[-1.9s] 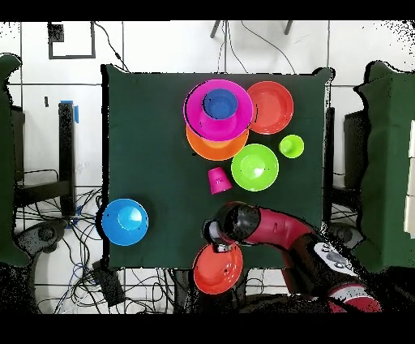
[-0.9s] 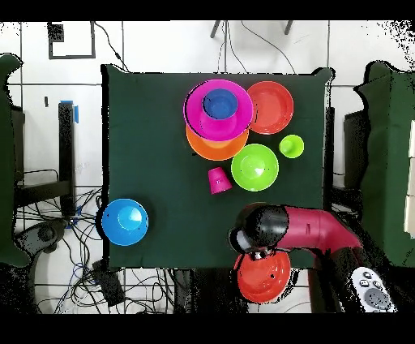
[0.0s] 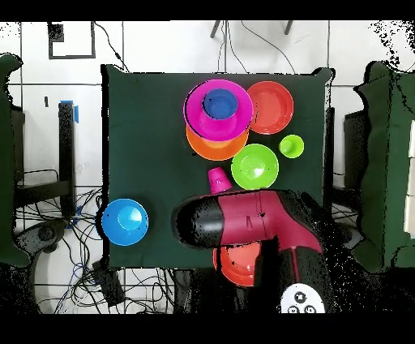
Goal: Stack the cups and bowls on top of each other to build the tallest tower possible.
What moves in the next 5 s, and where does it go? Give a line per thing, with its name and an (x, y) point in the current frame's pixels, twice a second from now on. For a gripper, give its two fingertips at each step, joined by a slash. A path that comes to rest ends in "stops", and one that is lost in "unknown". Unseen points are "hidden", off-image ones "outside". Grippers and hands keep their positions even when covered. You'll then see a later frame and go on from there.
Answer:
red shallow bowl: (243, 258) (233, 231) (230, 203) (233, 195) (237, 195) (246, 206) (255, 206) (250, 183) (238, 167) (231, 157) (233, 152)
large magenta bowl: (218, 110) (218, 110) (218, 110) (218, 110) (218, 110) (218, 110) (218, 110) (218, 110) (217, 109) (214, 101) (212, 95)
dark blue cup: (220, 104) (220, 104) (220, 104) (220, 104) (220, 104) (220, 104) (220, 104) (220, 104) hidden (213, 90) (212, 88)
gripper: (239, 225)/(239, 225) (233, 197)/(233, 197) (230, 173)/(230, 173) (234, 163)/(234, 163) (234, 163)/(234, 163) (245, 175)/(245, 175) (259, 177)/(259, 177) (250, 149)/(250, 149) (233, 138)/(233, 138) (226, 132)/(226, 132) (228, 124)/(228, 124)

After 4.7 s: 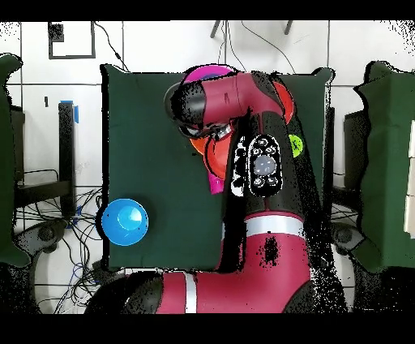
red shallow bowl: (231, 154) (234, 151) (236, 150) (235, 150) (235, 148) (233, 146) (228, 143) (224, 140) (225, 131) (224, 123) (212, 118)
gripper: (226, 128)/(226, 128) (230, 124)/(230, 124) (231, 125)/(231, 125) (230, 124)/(230, 124) (231, 123)/(231, 123) (231, 117)/(231, 117) (225, 116)/(225, 116) (222, 111)/(222, 111) (225, 102)/(225, 102) (223, 96)/(223, 96) (210, 94)/(210, 94)

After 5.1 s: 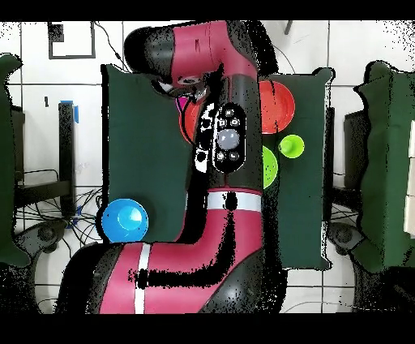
red shallow bowl: (210, 117) (213, 118) (217, 119) (214, 120) (213, 120) (213, 119) (210, 117) (204, 118) (202, 112) (206, 101) (208, 97)
gripper: (208, 93)/(208, 93) (211, 96)/(211, 96) (214, 96)/(214, 96) (211, 96)/(211, 96) (211, 95)/(211, 95) (212, 95)/(212, 95) (209, 91)/(209, 91) (201, 92)/(201, 92) (201, 84)/(201, 84) (207, 72)/(207, 72) (208, 68)/(208, 68)

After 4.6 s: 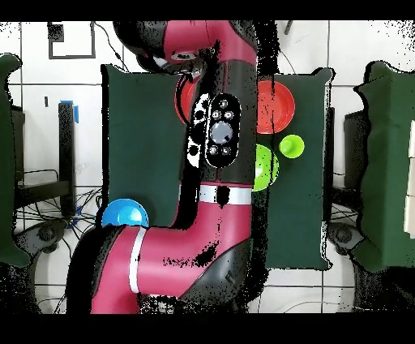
red shallow bowl: (207, 99) (208, 97) (210, 95) (212, 95) (213, 96) (214, 99) (218, 101) (219, 102) (221, 103) (224, 104) (227, 106)
large magenta bowl: (210, 97) (210, 97) (210, 97) (210, 97) (210, 97) (209, 97) (209, 99) (209, 100) (211, 101) (214, 102) (220, 103)
gripper: (208, 71)/(208, 71) (208, 67)/(208, 67) (210, 67)/(210, 67) (212, 65)/(212, 65) (213, 67)/(213, 67) (212, 72)/(212, 72) (213, 71)/(213, 71) (214, 70)/(214, 70) (216, 71)/(216, 71) (217, 74)/(217, 74) (218, 78)/(218, 78)

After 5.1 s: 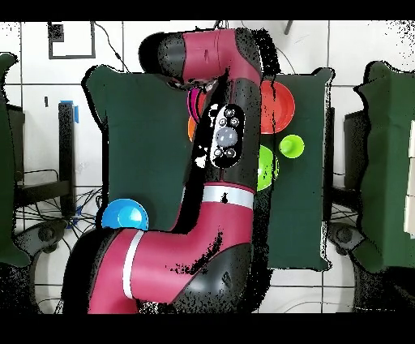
gripper: (218, 79)/(218, 79) (218, 79)/(218, 79) (217, 79)/(217, 79) (214, 82)/(214, 82) (215, 88)/(215, 88) (215, 88)/(215, 88) (215, 88)/(215, 88) (215, 90)/(215, 90) (214, 89)/(216, 94) (212, 85)/(218, 97) (212, 85)/(218, 97)

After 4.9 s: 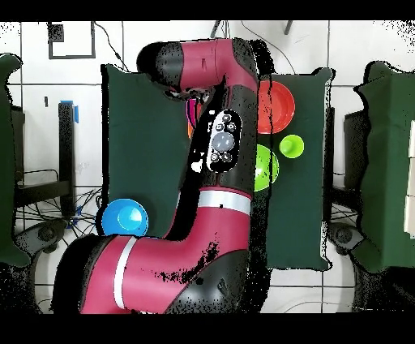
gripper: (212, 85)/(218, 97) (212, 86)/(218, 98) (213, 84)/(219, 97) (214, 82)/(220, 95) (214, 80)/(221, 94) (216, 89)/(222, 103) (238, 102)/(245, 115) (294, 89)/(305, 102) (341, 91)/(353, 104) (341, 106)/(350, 120) (330, 122)/(337, 135)

